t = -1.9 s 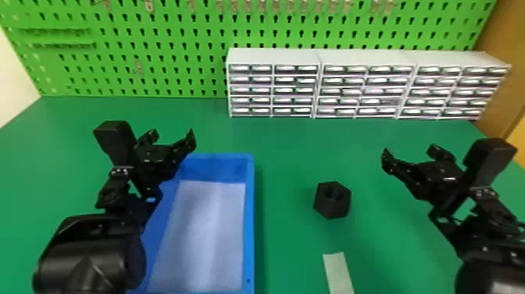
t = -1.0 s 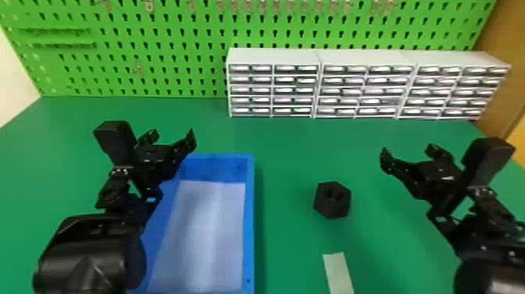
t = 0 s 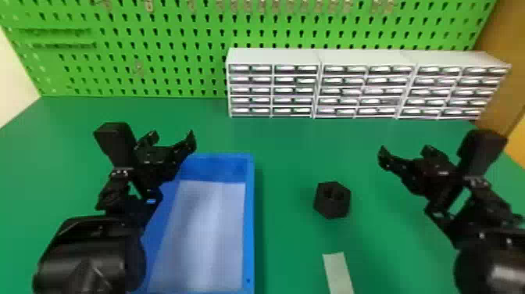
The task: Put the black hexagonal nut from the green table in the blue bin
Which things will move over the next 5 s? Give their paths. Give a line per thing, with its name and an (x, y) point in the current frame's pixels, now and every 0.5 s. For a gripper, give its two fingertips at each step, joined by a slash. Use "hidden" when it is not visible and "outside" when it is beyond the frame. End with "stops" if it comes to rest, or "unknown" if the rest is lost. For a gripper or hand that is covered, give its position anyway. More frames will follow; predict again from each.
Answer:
robot's right gripper: (382, 148)/(421, 148) (376, 136)/(412, 138) (366, 133)/(400, 136) (354, 137)/(386, 142) (341, 144)/(372, 148) (333, 162)/(365, 166) (331, 177)/(363, 181) (332, 190)/(364, 194) (339, 196)/(371, 199) (341, 198)/(373, 201) (343, 199)/(364, 202)

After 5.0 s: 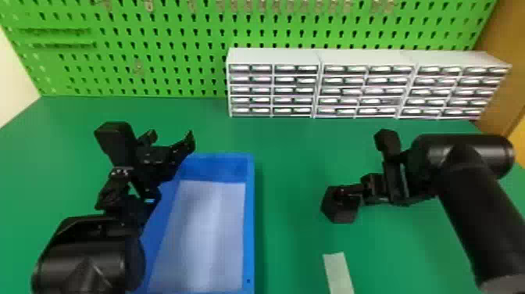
black hexagonal nut: (340, 204) (340, 203) (340, 202) (342, 201) (344, 194) (344, 174) (340, 150) (328, 119) (303, 105) (266, 109) (242, 133)
robot's right gripper: (343, 199)/(364, 202) (342, 199)/(364, 202) (342, 198)/(366, 201) (349, 202)/(359, 203) (348, 200)/(355, 200) (348, 180)/(356, 181) (344, 150)/(351, 151) (333, 118)/(340, 118) (308, 100)/(316, 99) (267, 106)/(274, 104) (233, 128)/(240, 125)

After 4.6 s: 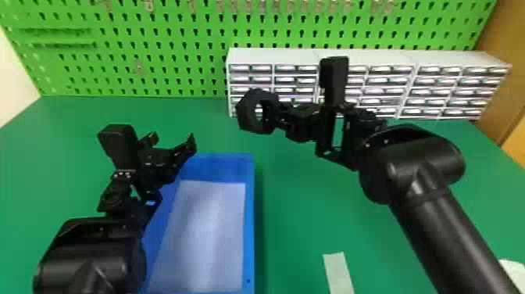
black hexagonal nut: (258, 111) (238, 139) (218, 167) (204, 185) (200, 186) (199, 189) (207, 193) stops
robot's left gripper: (157, 133)/(191, 134) (153, 130)/(188, 131) (148, 128)/(183, 128) (147, 127)/(182, 127) (147, 128)/(182, 128) (147, 129)/(182, 129) (148, 129)/(183, 129) stops
robot's right gripper: (261, 108)/(268, 106) (227, 135)/(234, 132) (214, 163)/(221, 159) (207, 189)/(214, 185) (205, 196)/(217, 188) (208, 191)/(236, 175) (219, 171)/(248, 158) (251, 144)/(281, 134) (303, 119)/(335, 113) (348, 108)/(385, 106) (394, 113)/(437, 113)

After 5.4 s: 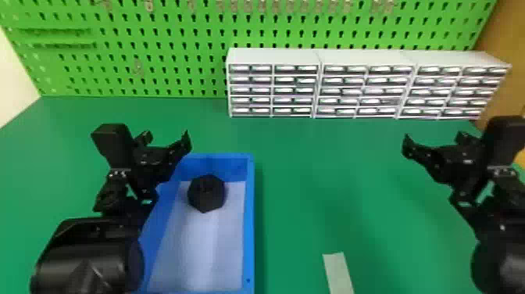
robot's right gripper: (407, 135)/(455, 133) (408, 161)/(457, 160) (395, 167)/(444, 165) (390, 164)/(437, 161) (389, 163)/(437, 160) (388, 163)/(436, 160) stops

